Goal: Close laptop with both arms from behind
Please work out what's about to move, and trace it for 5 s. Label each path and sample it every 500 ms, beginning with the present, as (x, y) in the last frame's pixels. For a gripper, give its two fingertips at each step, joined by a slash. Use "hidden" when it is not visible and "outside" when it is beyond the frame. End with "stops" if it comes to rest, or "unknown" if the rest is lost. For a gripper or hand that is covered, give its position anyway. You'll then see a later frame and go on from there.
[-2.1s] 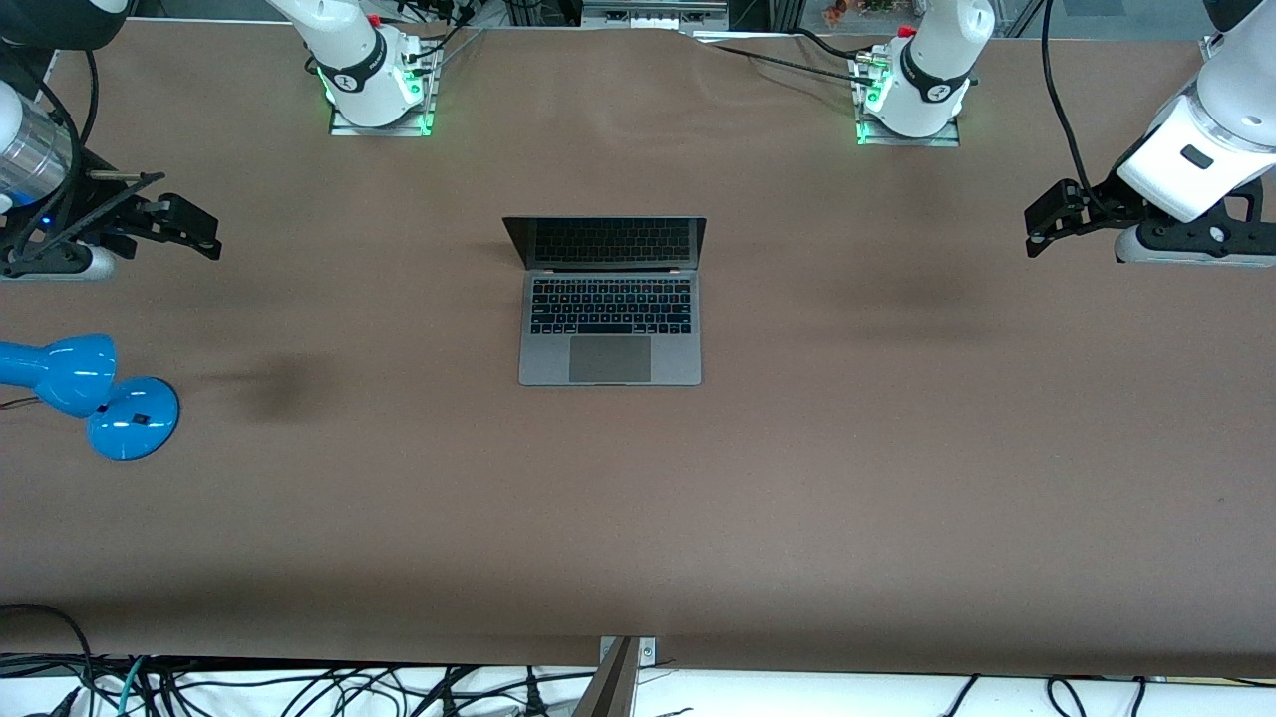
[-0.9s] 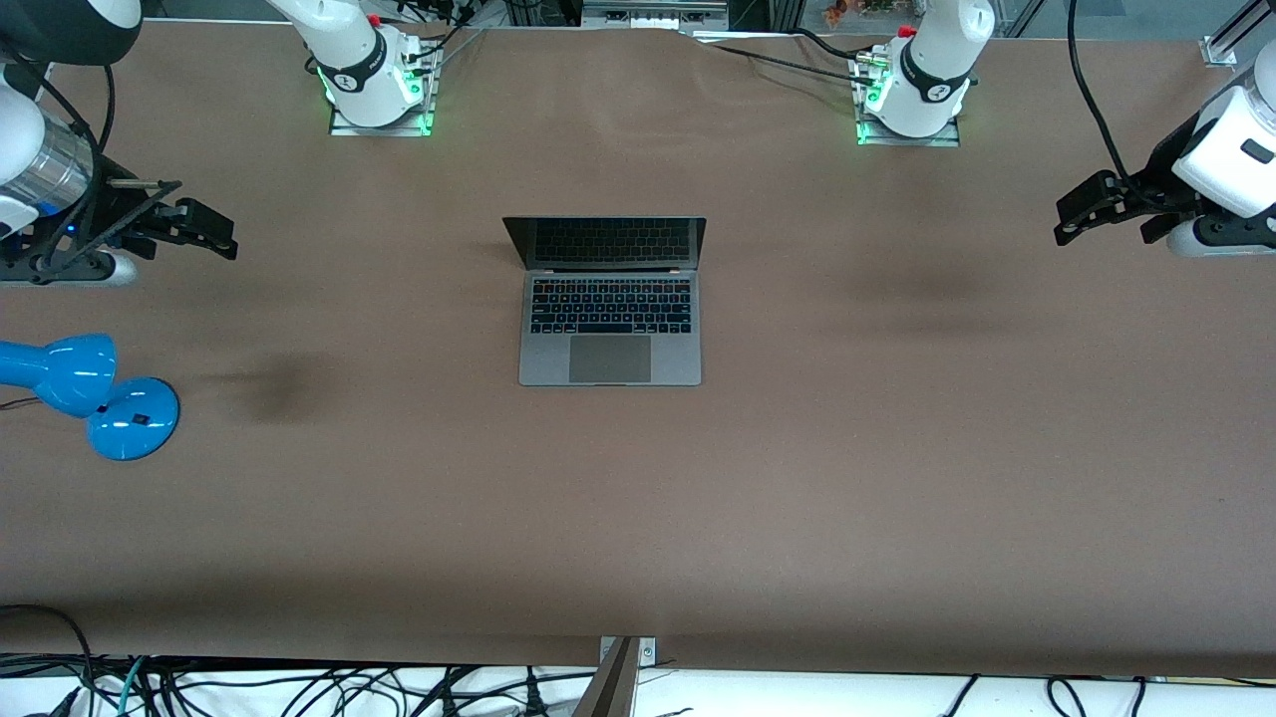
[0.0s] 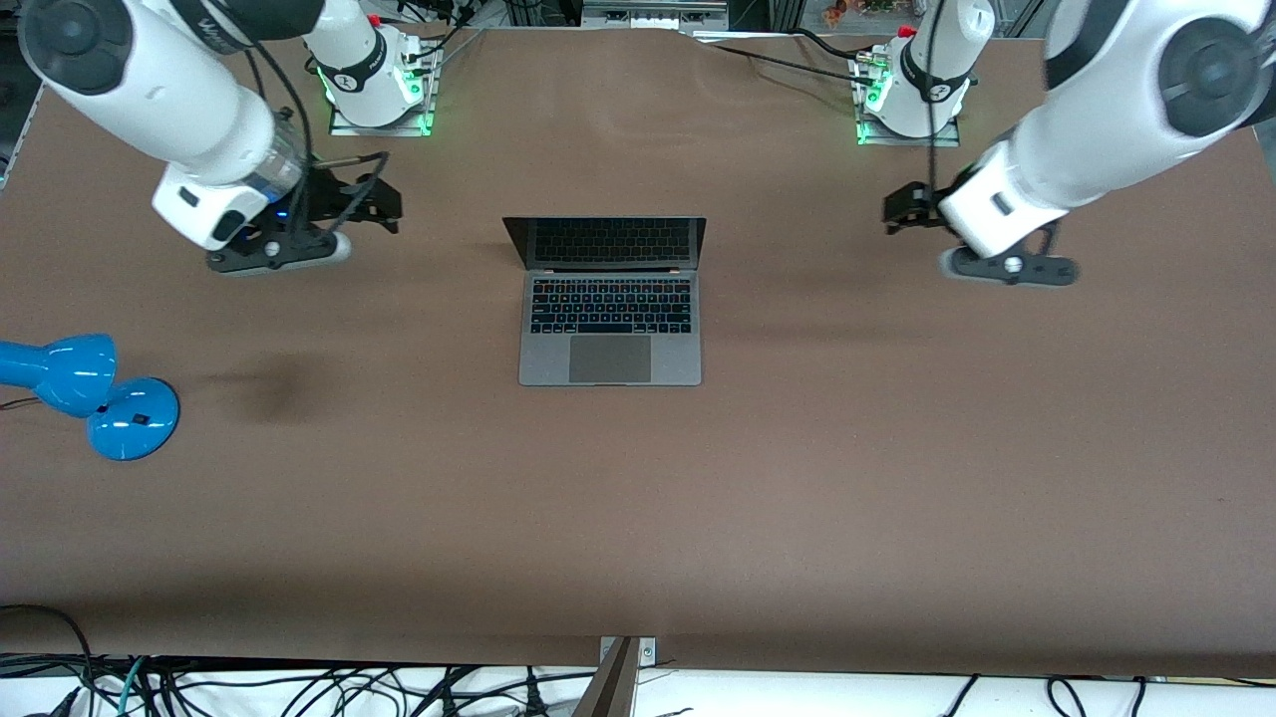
robot's left gripper: (893, 227)/(964, 234) (779, 209)/(840, 212) (743, 191)/(757, 189) (715, 189)/(715, 189) (706, 213)/(706, 213) (694, 238)/(695, 238) (692, 267)/(693, 267) (700, 281)/(701, 281) (706, 251)/(707, 251) (693, 272)/(694, 272) (694, 285)/(695, 285)
robot's right gripper: (320, 238)/(391, 228) (386, 225)/(453, 221) (472, 219)/(491, 218) (510, 207)/(518, 206) (517, 195)/(525, 195) (521, 197)/(529, 197) (528, 215)/(537, 214) (525, 237)/(534, 236) (512, 256)/(520, 255) (517, 264)/(518, 264) (520, 271)/(520, 271)

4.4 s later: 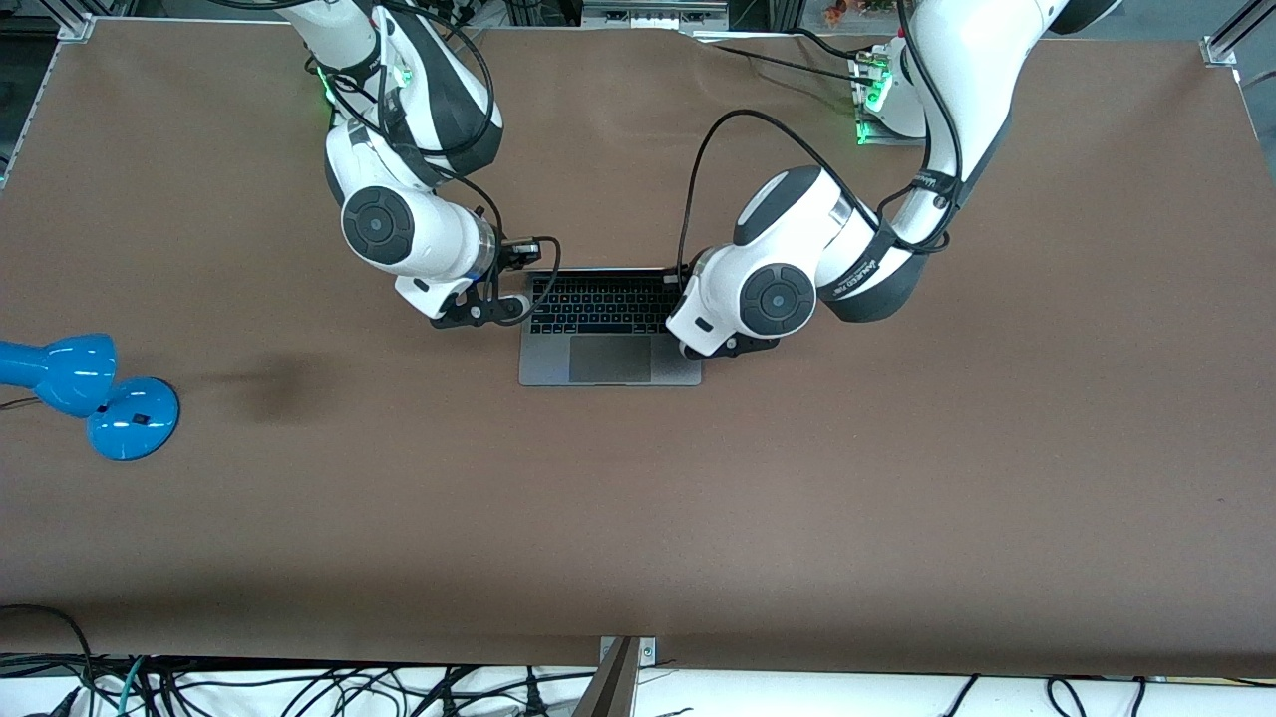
robot's left gripper: (693, 268)/(693, 268) (694, 284)/(695, 284) (694, 297)/(694, 296) (694, 316)/(694, 315) (693, 336)/(694, 336) (697, 339)/(697, 339) (697, 341)/(697, 341) (696, 351)/(697, 351) (699, 358)/(699, 357) (699, 358)/(699, 357) (697, 373)/(718, 366)
robot's right gripper: (517, 262)/(518, 262) (520, 270)/(520, 270) (522, 284)/(522, 284) (521, 305)/(522, 305) (521, 322)/(522, 322) (523, 343)/(523, 343) (526, 354)/(526, 354) (529, 359)/(529, 359) (532, 363)/(532, 363) (533, 366)/(534, 366) (525, 362)/(543, 355)

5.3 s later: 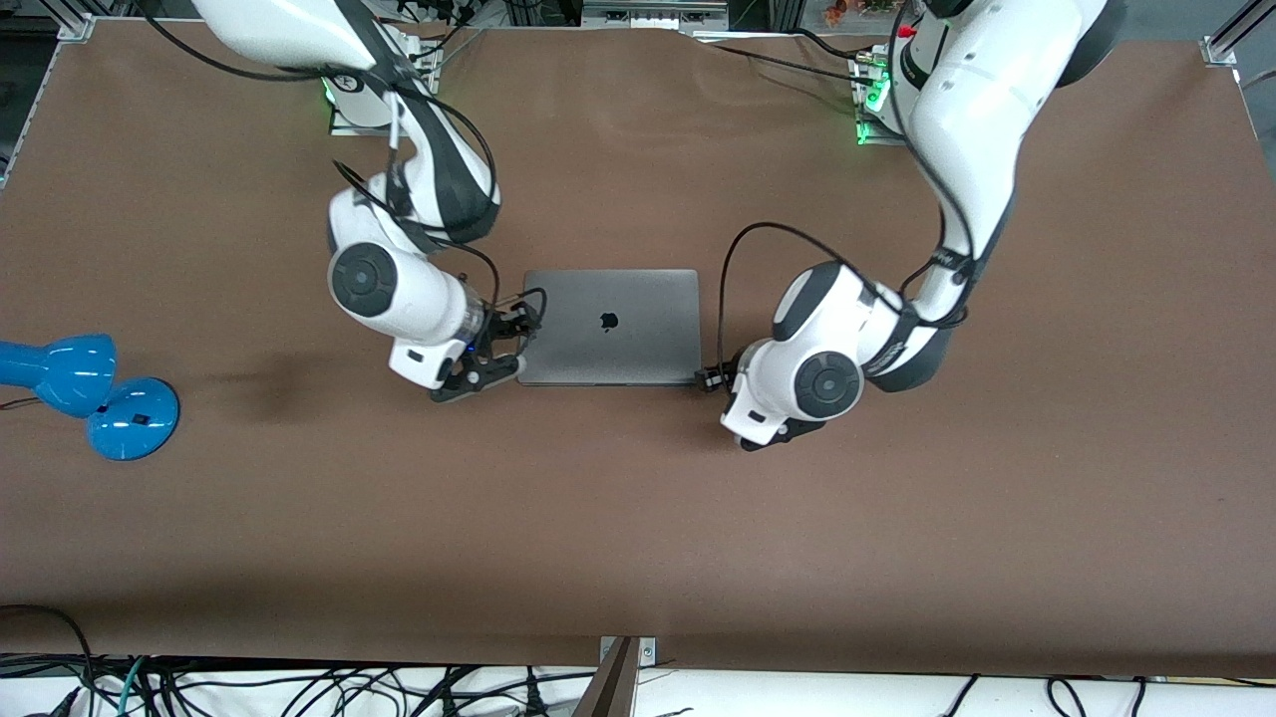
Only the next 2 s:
robot's left gripper: (708, 373)/(750, 359) (785, 343)/(847, 329) (869, 311)/(941, 300) (916, 250)/(991, 243) (962, 227)/(1040, 228)
robot's right gripper: (489, 351)/(530, 335) (328, 336)/(393, 323) (241, 303)/(314, 295) (167, 271)/(243, 271) (147, 237)/(224, 239)

